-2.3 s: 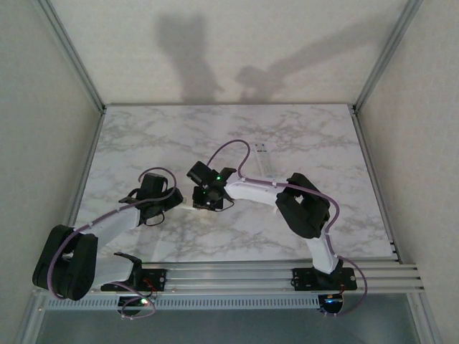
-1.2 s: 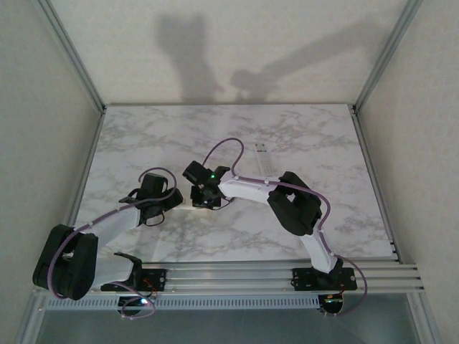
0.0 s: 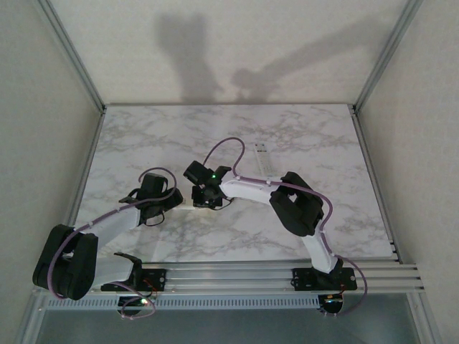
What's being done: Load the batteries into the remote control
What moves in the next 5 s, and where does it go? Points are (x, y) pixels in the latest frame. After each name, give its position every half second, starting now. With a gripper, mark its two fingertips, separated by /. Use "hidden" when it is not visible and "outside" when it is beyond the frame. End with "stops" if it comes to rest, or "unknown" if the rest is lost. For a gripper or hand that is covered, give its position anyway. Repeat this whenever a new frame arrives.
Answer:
robot's left gripper: (161, 205)/(176, 196) (161, 205)/(176, 196) (161, 205)/(176, 196) (161, 205)/(176, 197) (159, 203)/(176, 194) (156, 188)/(174, 180) stops
robot's right gripper: (199, 203)/(204, 204) (200, 203)/(203, 203) (200, 203)/(202, 203) (198, 202)/(200, 202) (200, 194)/(205, 195) (236, 189)/(243, 189) (235, 196)/(241, 197) (234, 196)/(242, 196) (231, 204)/(235, 205) (225, 195)/(226, 195) (217, 186)/(218, 185)

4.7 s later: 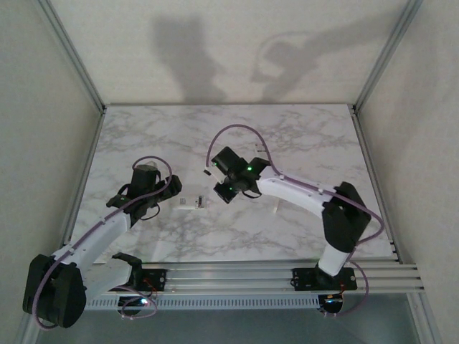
robot's left gripper: (156, 190)/(175, 182) (157, 189)/(175, 181) (161, 194)/(179, 186) (161, 197)/(179, 189) (161, 197)/(179, 189) (162, 203)/(179, 195) (164, 203)/(179, 196) (164, 203)/(178, 196) (164, 203)/(178, 196) (164, 203)/(179, 196) (162, 199)/(179, 191)
robot's right gripper: (222, 190)/(222, 189) (209, 180)/(209, 180) (203, 196)/(203, 196) (201, 200)/(205, 200) (201, 200)/(208, 200) (202, 188)/(208, 188) (203, 193)/(205, 193) (205, 196)/(206, 196) (210, 198)/(213, 198) (202, 198)/(204, 198) (211, 192)/(216, 192)

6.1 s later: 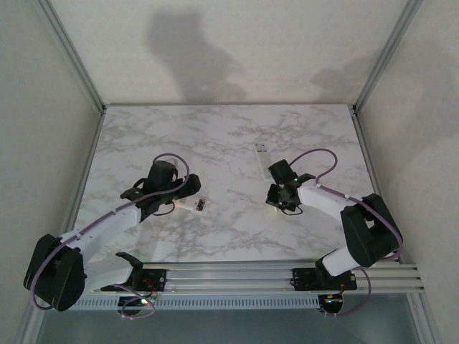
white remote with battery compartment: (191, 203) (191, 203) (190, 204) (190, 204) (190, 204) (190, 204) (190, 204) (190, 204) (189, 204) (189, 204) (192, 185)
white battery cover: (278, 205) (226, 205) (197, 204) hidden (200, 208) (200, 207) (200, 207) (200, 207) hidden hidden hidden
robot's left gripper: (176, 187)/(195, 181) (160, 189)/(179, 178) (159, 188)/(177, 177) (159, 191)/(177, 180) (159, 191)/(177, 181) (156, 199)/(175, 189) (157, 200)/(175, 191) (161, 200)/(176, 191) (145, 183)/(162, 169) (145, 190)/(162, 174) (160, 190)/(174, 175)
robot's right gripper: (274, 202)/(276, 203) (215, 203)/(216, 204) (195, 195)/(196, 196) (196, 201)/(199, 204) (201, 202)/(209, 208) (204, 204)/(213, 207) (200, 205)/(207, 206) (198, 204)/(205, 206) (186, 201)/(201, 186) (190, 211)/(199, 197) (196, 197)/(206, 191)

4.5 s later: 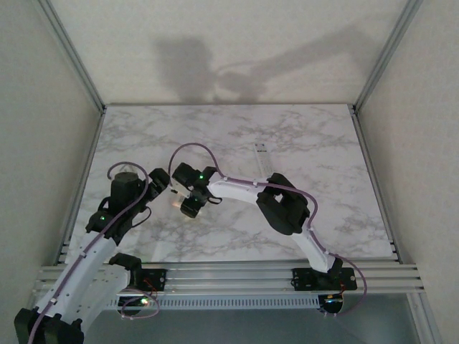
white remote with battery compartment: (189, 204) (192, 185) (191, 181) (193, 175) (205, 170) (214, 169) (203, 183) (189, 200) stops
black and copper battery: hidden hidden hidden hidden hidden (214, 177) (207, 190) (195, 207) (194, 209) (194, 209) hidden
white battery cover: hidden hidden hidden hidden hidden (216, 259) (216, 259) (216, 259) (216, 261) (215, 267) (200, 234)
robot's left gripper: (145, 190)/(162, 174) (160, 189)/(174, 175) (184, 182)/(189, 177) (189, 172)/(193, 170) (200, 168)/(204, 167) (215, 162)/(218, 163) (200, 173)/(204, 172) (183, 195)/(192, 188) (161, 186)/(179, 173) (160, 189)/(178, 176) (157, 189)/(176, 175)
robot's right gripper: (190, 211)/(199, 197) (196, 197)/(206, 190) (187, 190)/(197, 186) (193, 189)/(207, 185) (247, 177)/(267, 179) (259, 183)/(280, 185) (255, 189)/(275, 192) (230, 219)/(250, 215) (213, 264)/(228, 245) (213, 265)/(224, 249) (208, 239)/(218, 230)

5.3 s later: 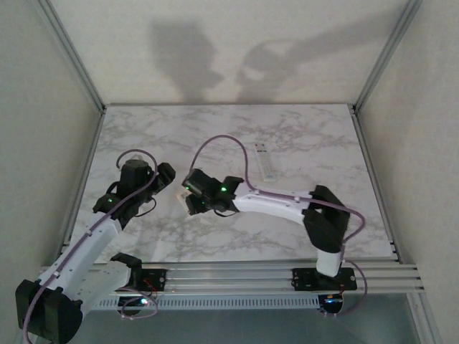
robot's left gripper: (150, 184)/(168, 170) (148, 185)/(165, 170) (147, 185)/(165, 171) (148, 186)/(166, 171) (149, 188)/(166, 173) (145, 188)/(163, 173) (143, 192)/(159, 176) (142, 193)/(159, 177) (140, 198)/(156, 182) stops
robot's right gripper: (193, 203)/(205, 198) (190, 210)/(202, 204) (187, 212)/(200, 205) (187, 211)/(202, 204) (186, 216)/(204, 205) (188, 217)/(202, 205) (190, 217)/(200, 207) (188, 206)/(200, 200) (188, 210)/(201, 206) stops

